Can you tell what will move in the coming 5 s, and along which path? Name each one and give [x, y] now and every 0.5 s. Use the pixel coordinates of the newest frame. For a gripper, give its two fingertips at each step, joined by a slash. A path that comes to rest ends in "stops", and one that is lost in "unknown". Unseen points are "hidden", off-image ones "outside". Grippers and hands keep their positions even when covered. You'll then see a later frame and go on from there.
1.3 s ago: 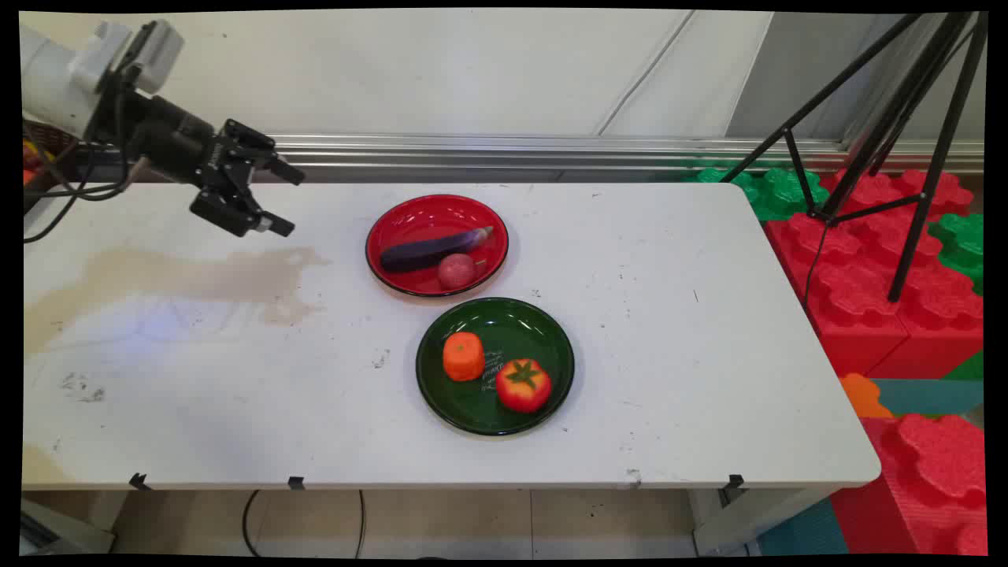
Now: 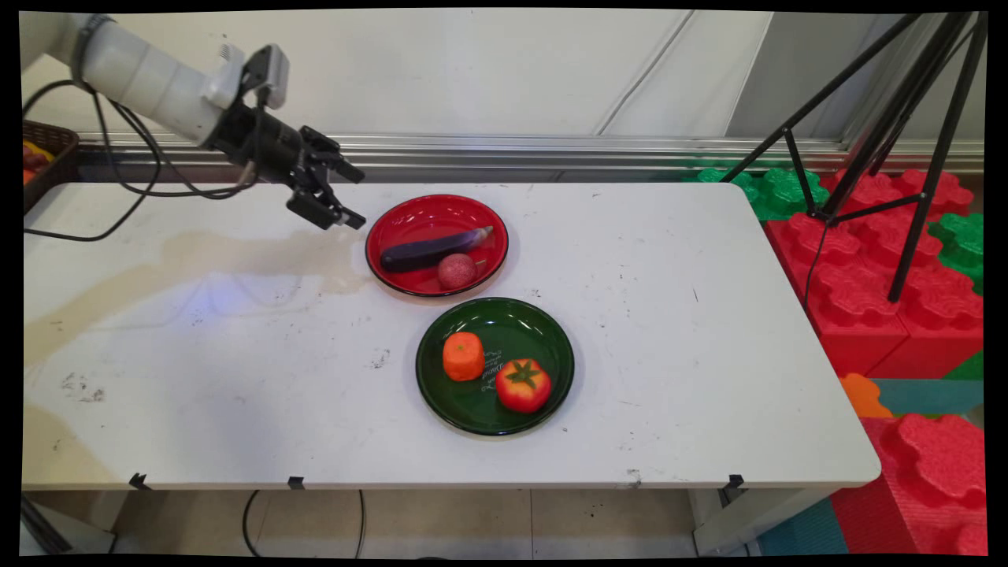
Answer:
purple eggplant: [433, 250] [433, 250] [433, 250] [433, 250] [434, 249] [441, 249] [441, 243] [434, 226] [414, 206] [375, 200] [326, 219]
black two-finger gripper: [362, 176]/[362, 222] [375, 193]/[371, 237] [388, 210]/[380, 252] [401, 225]/[389, 266] [413, 236]/[401, 266] [416, 242]/[409, 262] [417, 236]/[411, 256] [409, 219]/[402, 239] [386, 199]/[381, 220] [345, 191]/[337, 213] [295, 203]/[283, 225]

